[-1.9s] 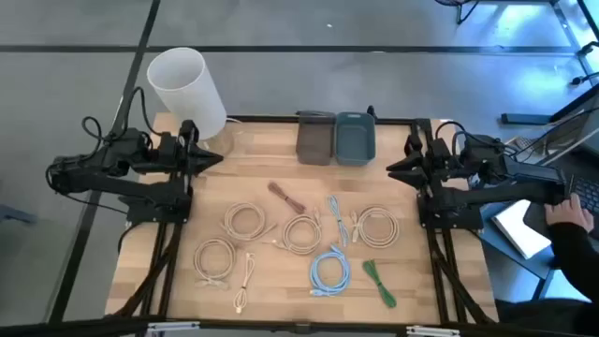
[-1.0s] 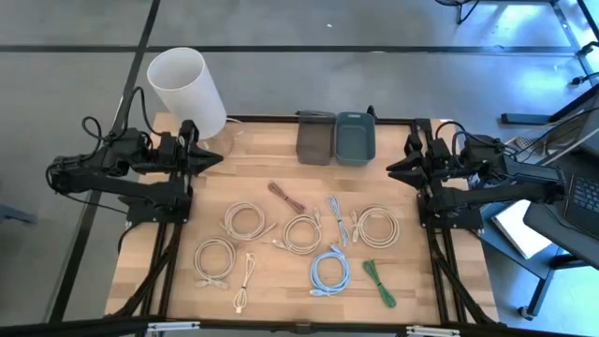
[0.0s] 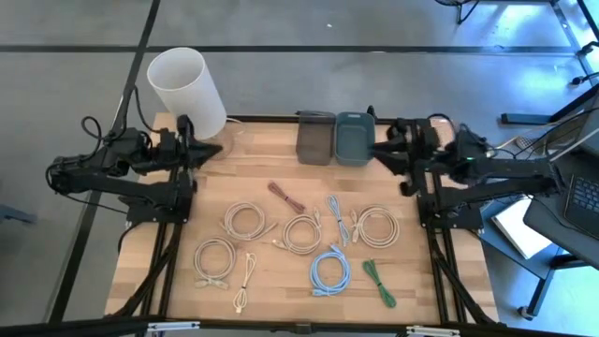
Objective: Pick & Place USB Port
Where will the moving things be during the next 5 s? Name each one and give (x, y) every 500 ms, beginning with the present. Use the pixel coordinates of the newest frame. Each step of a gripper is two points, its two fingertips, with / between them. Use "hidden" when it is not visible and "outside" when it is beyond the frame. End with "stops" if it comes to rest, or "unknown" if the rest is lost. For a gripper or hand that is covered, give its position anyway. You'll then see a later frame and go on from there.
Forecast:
robot's left gripper: (225, 144)/(225, 145) (229, 134)/(229, 135) (246, 167)/(246, 168) (280, 179)/(280, 179) (284, 168)/(284, 168) (275, 152)/(276, 152) (275, 151)/(275, 152) (275, 152)/(275, 152) (275, 152)/(275, 152) (274, 150)/(274, 150) (273, 146)/(273, 147)
robot's right gripper: (366, 152)/(365, 146) (307, 139)/(308, 132) (325, 154)/(327, 149) (361, 195)/(362, 194) (370, 209)/(370, 205) (381, 215)/(382, 208) (356, 216)/(361, 206) (344, 191)/(352, 185) (356, 192)/(364, 185) (362, 194)/(370, 186) (361, 197)/(368, 188)

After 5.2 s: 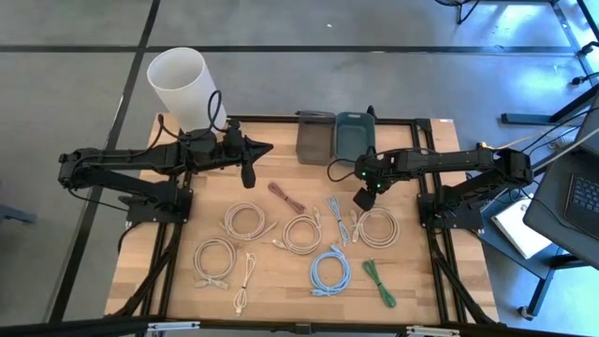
robot's right gripper: (361, 198)/(368, 190) (361, 199)/(368, 190) (361, 199)/(368, 190) (361, 199)/(367, 190) (361, 199)/(367, 190) (355, 197)/(361, 188) (341, 196)/(347, 188) (378, 217)/(382, 206) (371, 222)/(374, 212) (373, 212)/(376, 200) (380, 218)/(382, 207)

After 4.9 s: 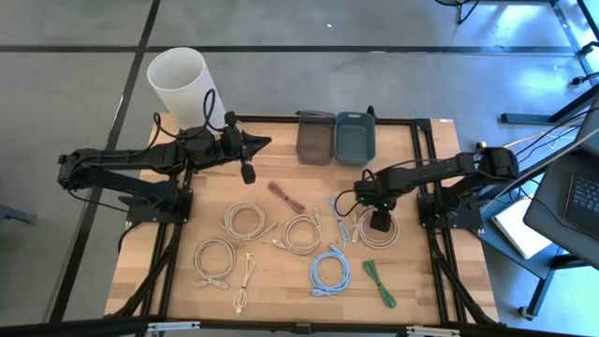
coiled beige USB cable: (376, 227) (374, 227) (365, 220) (356, 194) (353, 162) (363, 150) (362, 150) (359, 134) (361, 129) (354, 128) (356, 126)
robot's left gripper: (272, 139)/(272, 139) (272, 139)/(272, 139) (272, 140)/(272, 140) (272, 139)/(272, 140) (272, 140)/(272, 140) (275, 148)/(275, 148) (276, 154)/(276, 154) (285, 157)/(285, 158) (306, 157)/(305, 158) (334, 153)/(332, 164) (347, 146)/(345, 161)
robot's right gripper: (380, 219)/(382, 207) (380, 212)/(381, 210) (366, 206)/(367, 205) (372, 182)/(372, 181) (369, 142)/(369, 141) (368, 137)/(369, 136) (370, 133)/(371, 132) (362, 115)/(362, 114) (359, 115)/(359, 115) (353, 115)/(353, 114) (354, 112)/(354, 111)

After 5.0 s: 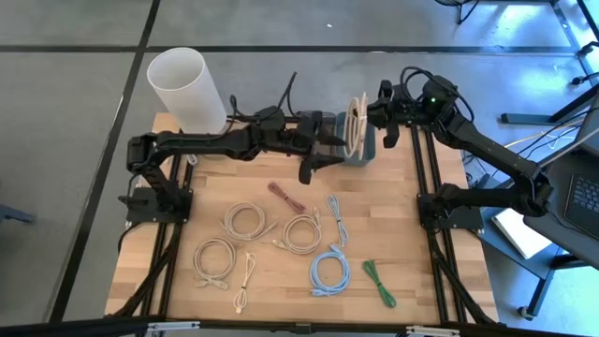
coiled beige USB cable: (356, 126) (350, 125) (352, 122) (357, 116) (358, 117) (354, 117) (352, 106) (352, 101) (350, 102) stops
robot's left gripper: (347, 146)/(345, 161) (353, 142)/(351, 155) (351, 149)/(351, 150) (348, 150)/(348, 151) (347, 146)/(347, 147) (346, 140)/(346, 141) (345, 131)/(345, 131) stops
robot's right gripper: (354, 112)/(354, 111) (348, 111)/(348, 110) (348, 111)/(347, 109) (356, 104)/(357, 90) (382, 87)/(388, 71) (378, 121)/(379, 106) (372, 140)/(372, 125) (358, 139)/(358, 124) (344, 140)/(343, 125) (340, 143)/(338, 128) (330, 136)/(329, 134)

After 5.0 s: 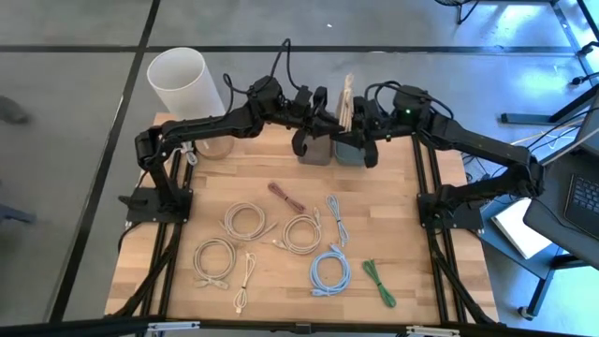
coiled beige USB cable: (346, 104) (350, 98) (356, 106) (362, 114) (369, 120) (372, 125) (368, 129) (367, 131) stops
robot's left gripper: (346, 129)/(345, 130) (349, 124)/(347, 132) (346, 124)/(345, 138) (332, 112)/(327, 130) stops
robot's right gripper: (330, 136)/(329, 134) (339, 117)/(340, 115) (345, 116)/(346, 114) (355, 122)/(355, 121) (359, 132)/(358, 131) (362, 135)/(362, 134) (357, 135)/(357, 134) (357, 136)/(357, 136) (358, 132)/(357, 132) (358, 132)/(357, 132) (358, 126)/(355, 124)

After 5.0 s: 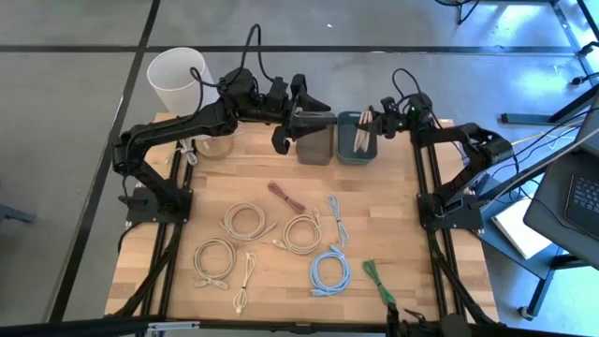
coiled beige USB cable: (363, 130) (363, 128) (356, 122) (351, 128) (346, 135) (348, 141) (353, 144) stops
robot's left gripper: (330, 110)/(326, 127) (329, 107)/(325, 123) (329, 108)/(325, 124) (329, 109)/(324, 126) (329, 111)/(323, 128) (328, 112)/(323, 129) (329, 113)/(323, 130) (326, 121)/(321, 136) (297, 134)/(293, 148) (283, 161)/(282, 174) (291, 134)/(291, 148)
robot's right gripper: (358, 126)/(355, 124) (354, 124)/(352, 123) (348, 129)/(348, 128) (341, 138)/(341, 137) (335, 143)/(335, 142) (335, 143)/(338, 139) (335, 134)/(337, 128) (344, 138)/(343, 131) (356, 173)/(352, 168) (358, 217)/(357, 211) (341, 234)/(339, 229)

